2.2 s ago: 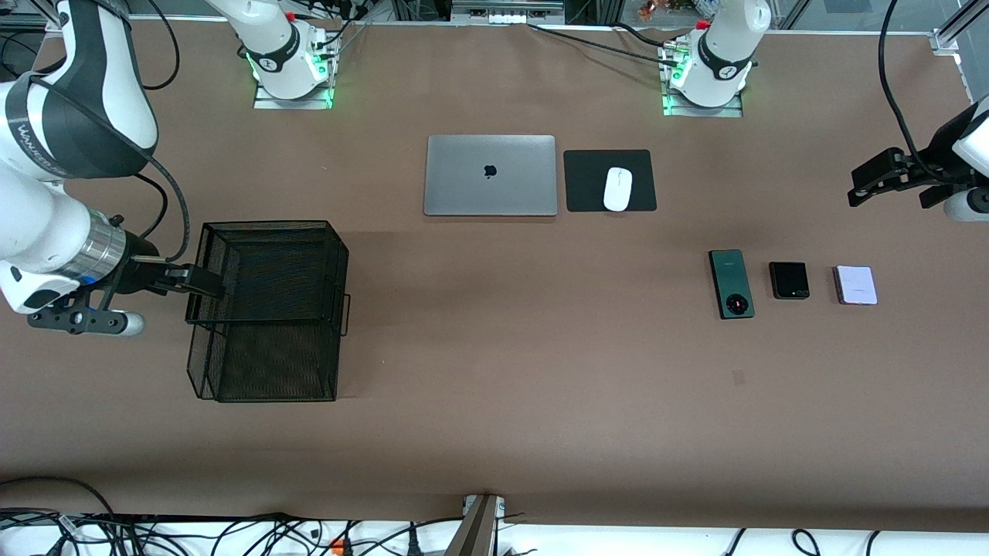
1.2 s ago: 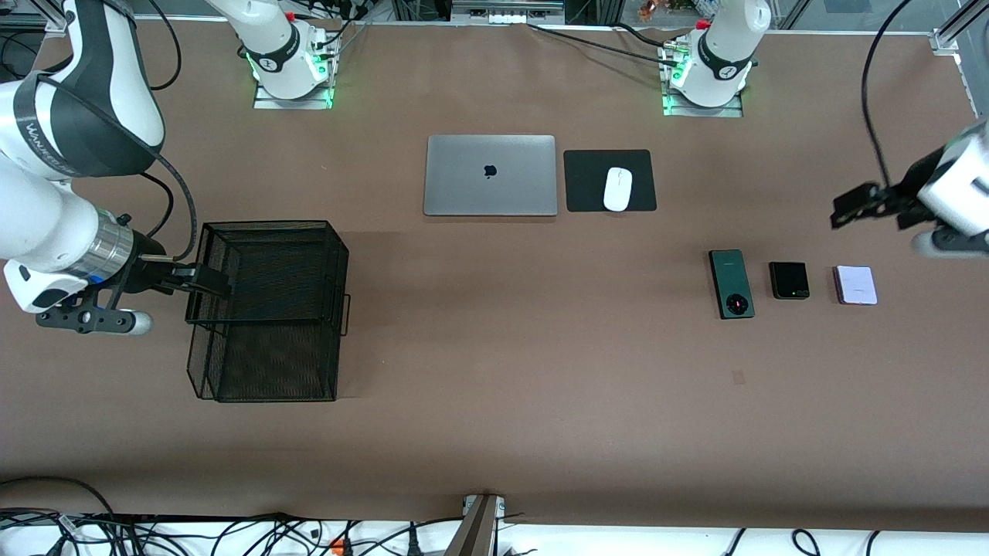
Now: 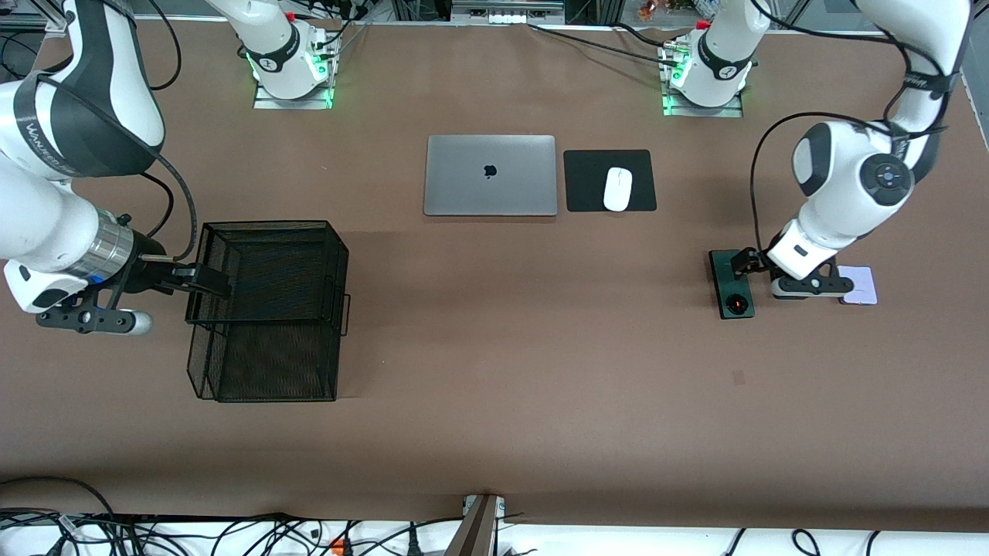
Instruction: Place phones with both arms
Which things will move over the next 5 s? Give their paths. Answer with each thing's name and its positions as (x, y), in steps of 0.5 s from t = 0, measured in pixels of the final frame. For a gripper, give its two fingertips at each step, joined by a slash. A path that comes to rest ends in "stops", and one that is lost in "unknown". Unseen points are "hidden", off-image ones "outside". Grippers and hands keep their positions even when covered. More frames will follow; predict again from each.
green smartphone: (731, 284) (731, 284) (731, 284) (731, 284) (731, 284) (731, 284) (731, 284) (730, 286) (729, 300) (658, 301) (542, 288)
robot's left gripper: (738, 276)/(781, 277) (717, 280)/(756, 278) (709, 281)/(747, 279) (707, 281)/(745, 280) (707, 282)/(744, 281) (707, 283)/(745, 282) (708, 284)/(745, 283) (712, 285)/(743, 285) (721, 297)/(754, 296) (644, 302)/(679, 301) (506, 282)/(540, 280)

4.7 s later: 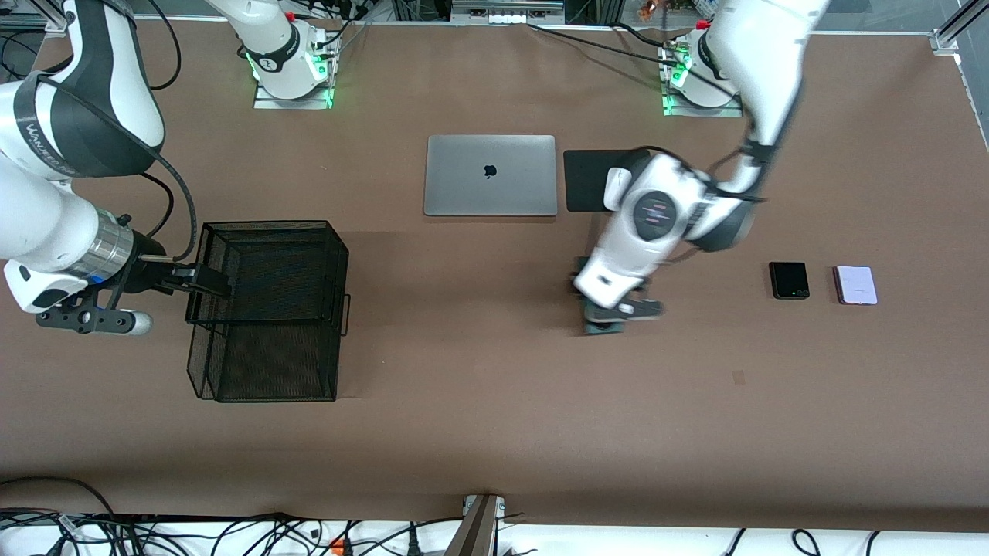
green smartphone: (601, 297) (491, 280) (478, 275) (469, 270) (464, 267) (464, 267) (464, 267) hidden hidden (464, 267) (464, 267)
robot's left gripper: (577, 294)/(611, 292) (471, 278)/(504, 276) (446, 265)/(477, 264) (446, 274)/(485, 272) (516, 302)/(561, 295) (643, 292)/(691, 288) (774, 283)/(823, 285) (817, 282)/(864, 287) (796, 279)/(837, 281) (777, 277)/(817, 278) (768, 279)/(807, 280)
robot's right gripper: (175, 291)/(226, 295) (175, 291)/(226, 295) (175, 291)/(226, 295) (175, 291)/(226, 295) (175, 291)/(226, 295) (192, 289)/(244, 292) (341, 256)/(391, 262) (423, 269)/(469, 269) (445, 277)/(485, 270) (446, 272)/(486, 267) (443, 268)/(483, 264)

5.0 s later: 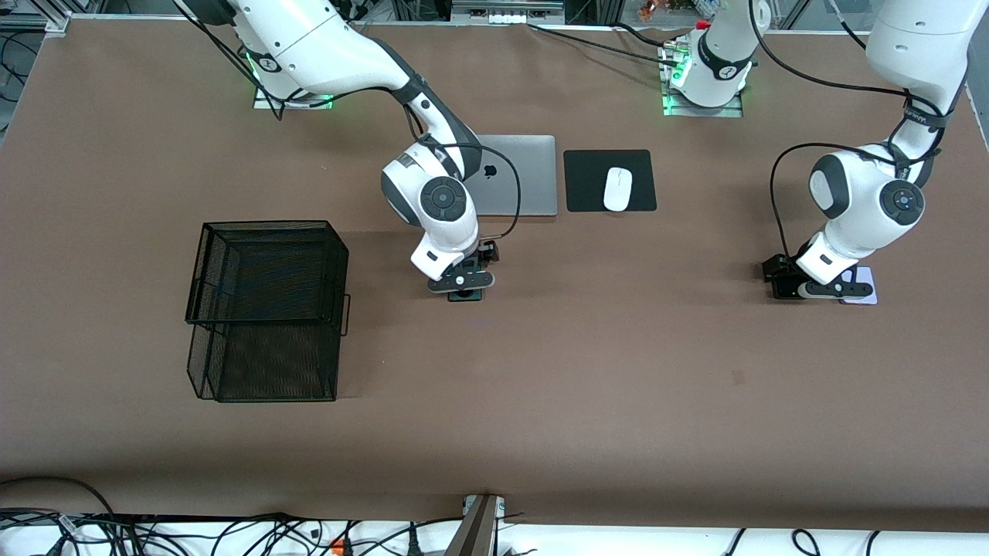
green smartphone: (464, 267) (464, 267) (464, 267) (464, 267) (464, 269) (456, 276) (414, 289) (328, 288) (258, 276) (224, 259) (229, 263)
black folded phone: (790, 280) (790, 280) (790, 280) (790, 280) (791, 280) (790, 287) (766, 299) (676, 303) (627, 306) (467, 280) (461, 282)
robot's left gripper: (768, 278)/(807, 279) (768, 279)/(807, 280) (768, 280)/(807, 281) (772, 281)/(811, 282) (773, 285)/(807, 286) (774, 287)/(806, 288) (762, 307)/(795, 308) (671, 318)/(704, 314) (560, 306)/(593, 297) (478, 289)/(512, 285) (446, 283)/(479, 283)
robot's right gripper: (444, 268)/(483, 264) (444, 270)/(483, 267) (441, 271)/(480, 269) (445, 274)/(483, 271) (449, 275)/(481, 273) (448, 283)/(481, 283) (406, 294)/(442, 298) (307, 302)/(349, 301) (230, 289)/(272, 284) (204, 268)/(243, 263) (214, 271)/(251, 267)

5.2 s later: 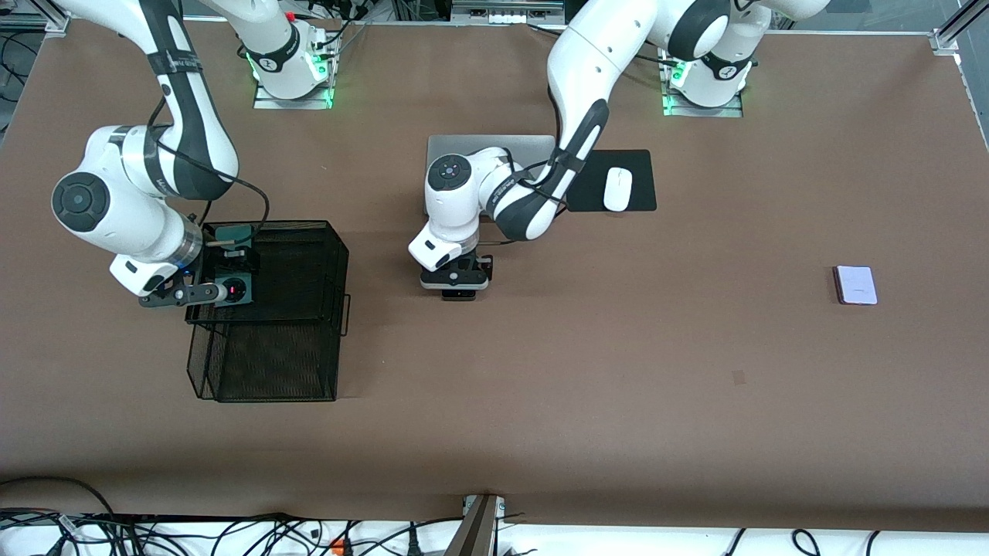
robot's left gripper: (442, 285)/(475, 285) (441, 288)/(480, 287) (523, 310)/(567, 303) (638, 297)/(685, 294) (770, 291)/(819, 296) (837, 289)/(885, 294) (858, 278)/(904, 280) (842, 283)/(884, 286) (841, 286)/(883, 289) (840, 286)/(881, 288) (836, 289)/(873, 291)
robot's right gripper: (217, 276)/(254, 271) (221, 278)/(257, 275) (210, 286)/(254, 282) (263, 278)/(313, 276) (402, 279)/(447, 281) (434, 294)/(476, 296) (433, 286)/(473, 287) (432, 284)/(471, 285) (434, 284)/(473, 285) (437, 280)/(476, 280) (442, 281)/(474, 280)

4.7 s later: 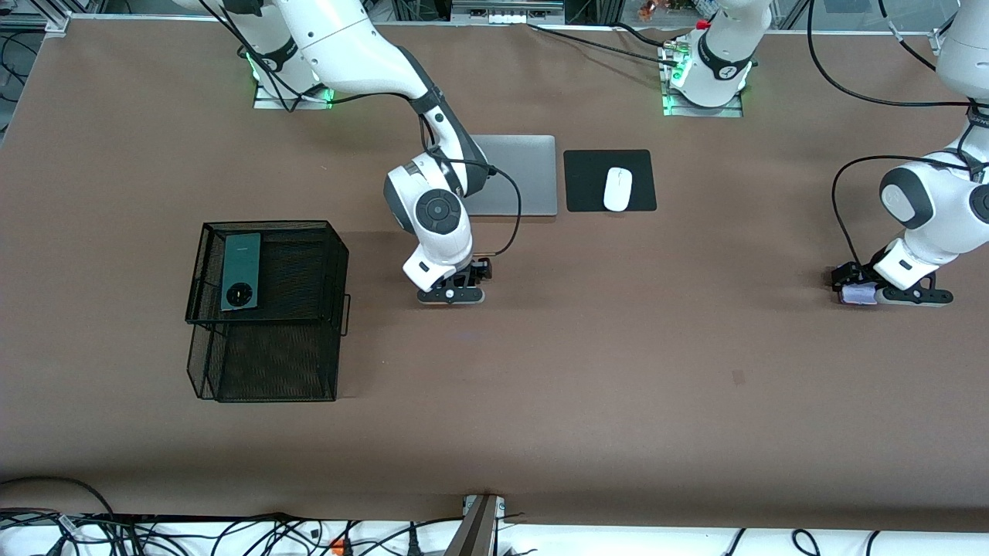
black folded phone: (457, 283) (457, 285) (438, 288) (373, 292) (285, 290) (270, 284) (280, 287) (287, 291) stops
lilac folded phone: (855, 284) (849, 291) (838, 303) (793, 322) (686, 323) hidden hidden (474, 278) stops
robot's left gripper: (836, 288)/(877, 290) (838, 291)/(873, 292) (820, 304)/(854, 306) (777, 330)/(812, 329) (671, 331)/(706, 326) (556, 303)/(591, 296) (484, 290)/(518, 285) (453, 280)/(487, 278) (454, 284)/(493, 280) (466, 296)/(506, 291) (539, 312)/(585, 303)
robot's right gripper: (438, 280)/(476, 280) (443, 282)/(475, 281) (431, 292)/(465, 292) (355, 293)/(395, 295) (266, 281)/(309, 281) (246, 269)/(286, 268) (265, 275)/(302, 276) (273, 279)/(309, 281) (269, 287)/(309, 288) (256, 283)/(303, 284) (256, 273)/(304, 275)

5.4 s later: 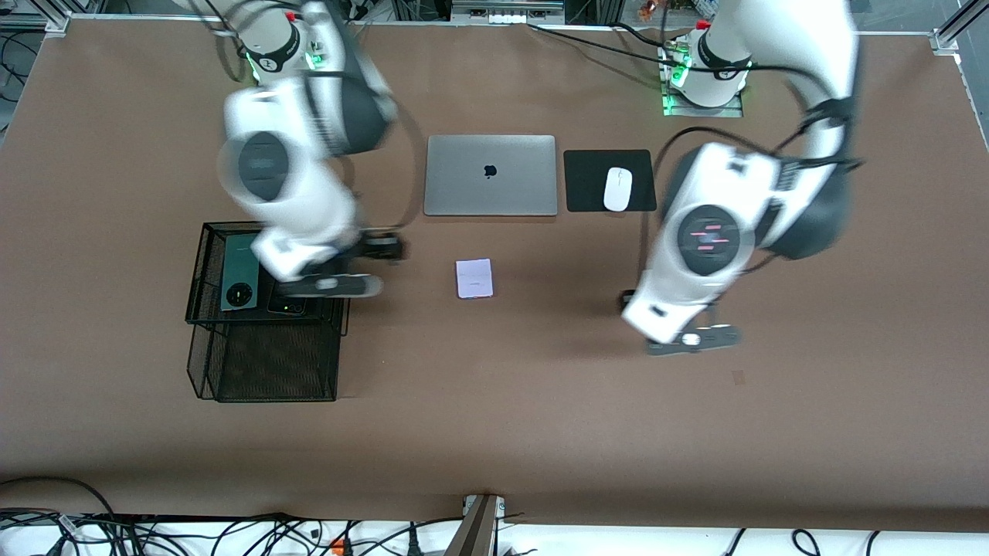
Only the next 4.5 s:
lilac folded phone: (474, 278) (474, 278) (474, 278) (474, 278) (474, 278) (474, 278) (474, 278) hidden (318, 327) (284, 350)
robot's left gripper: (638, 308)/(690, 300) (755, 286)/(814, 284) (825, 264)/(890, 260) (850, 195)/(921, 196) (815, 190)/(878, 195) (804, 177)/(865, 182) stops
robot's right gripper: (340, 260)/(390, 261) (451, 270)/(495, 269) (460, 281)/(501, 277) (455, 285)/(494, 277) (452, 285)/(491, 278) (455, 282)/(493, 275) (458, 285)/(491, 278) (451, 293)/(485, 287) (349, 314)/(392, 313) (242, 353)/(288, 351)

